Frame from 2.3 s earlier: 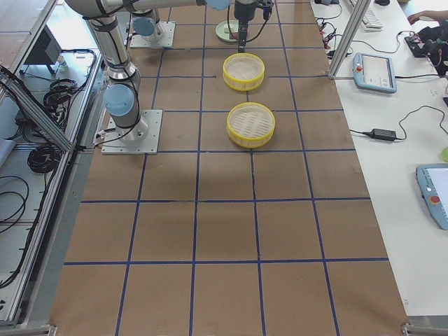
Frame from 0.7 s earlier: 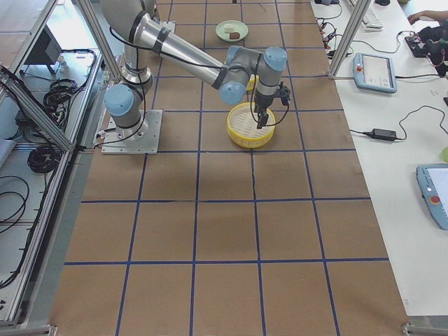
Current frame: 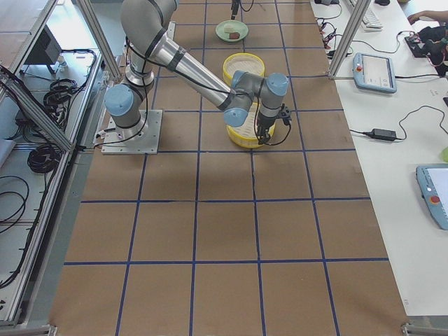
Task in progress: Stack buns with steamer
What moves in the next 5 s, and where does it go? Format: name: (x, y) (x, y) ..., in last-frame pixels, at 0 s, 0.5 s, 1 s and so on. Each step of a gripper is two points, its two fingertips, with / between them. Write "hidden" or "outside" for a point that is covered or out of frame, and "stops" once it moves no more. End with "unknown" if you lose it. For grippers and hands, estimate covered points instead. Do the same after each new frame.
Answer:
yellow steamer basket: (251, 125) (254, 119) (256, 114) (254, 112) (253, 106) (252, 93) (249, 81) (249, 76) (249, 72) (248, 69) (247, 65)
white bun: (229, 29) (229, 29) (230, 27) (232, 22) (237, 23) (241, 28) hidden hidden hidden hidden hidden
right gripper: (261, 144)/(261, 140) (262, 137)/(262, 134) (263, 131)/(263, 129) (261, 129)/(261, 126) (259, 123)/(259, 120) (257, 110)/(257, 107) (253, 97)/(253, 94) (253, 92)/(253, 89) (252, 87)/(252, 84) (251, 83)/(251, 80) (249, 79)/(249, 77)
left gripper: (233, 20)/(233, 16) (231, 26)/(231, 23) (231, 28)/(231, 25) (233, 23)/(233, 20) (237, 24)/(237, 21) (241, 35)/(241, 32) (244, 47)/(244, 44) (244, 50)/(244, 47) (243, 53)/(243, 50) (241, 48)/(241, 44) (239, 40)/(239, 36)

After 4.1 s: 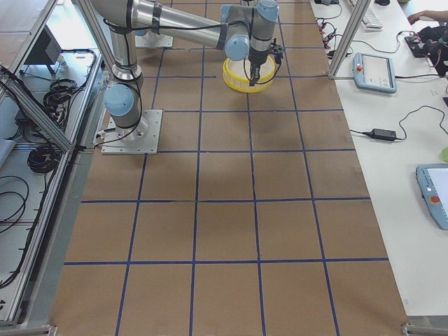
yellow steamer basket: (249, 71) (248, 68) (247, 64) stops
right gripper: (252, 86)/(252, 83) (250, 82)/(250, 80) (249, 79)/(249, 76) (247, 75)/(247, 72) (246, 76)/(246, 73) (244, 74)/(244, 71) (244, 71)/(244, 67) (243, 67)/(243, 63) (244, 59)/(244, 56) (244, 52)/(244, 49) (245, 49)/(245, 46)
left gripper: (243, 54)/(243, 50) (241, 46)/(241, 43) (238, 39)/(238, 35) (236, 31)/(236, 27) (235, 34)/(235, 31) (236, 34)/(236, 31) (237, 31)/(237, 28) (239, 31)/(239, 28) (241, 38)/(241, 35) (242, 46)/(242, 42) (243, 47)/(243, 44)

